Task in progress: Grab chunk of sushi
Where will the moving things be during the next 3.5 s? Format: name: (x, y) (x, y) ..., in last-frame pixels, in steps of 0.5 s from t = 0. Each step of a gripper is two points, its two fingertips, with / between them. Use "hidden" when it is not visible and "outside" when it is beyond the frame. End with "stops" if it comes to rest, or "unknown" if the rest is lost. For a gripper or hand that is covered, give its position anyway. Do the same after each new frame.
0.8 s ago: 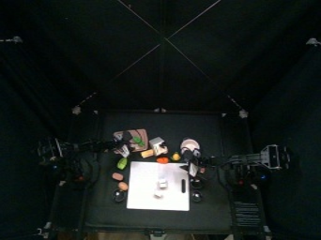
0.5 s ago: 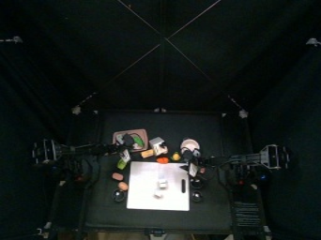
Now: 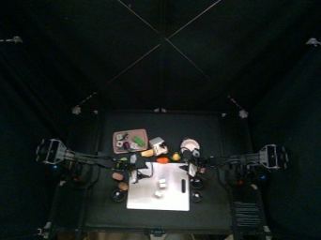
robot's left gripper: (149, 166)/(148, 177) (159, 176)/(158, 187) (162, 178)/(162, 189) (163, 178)/(162, 189) (163, 177)/(163, 188) (164, 178)/(163, 190) stops

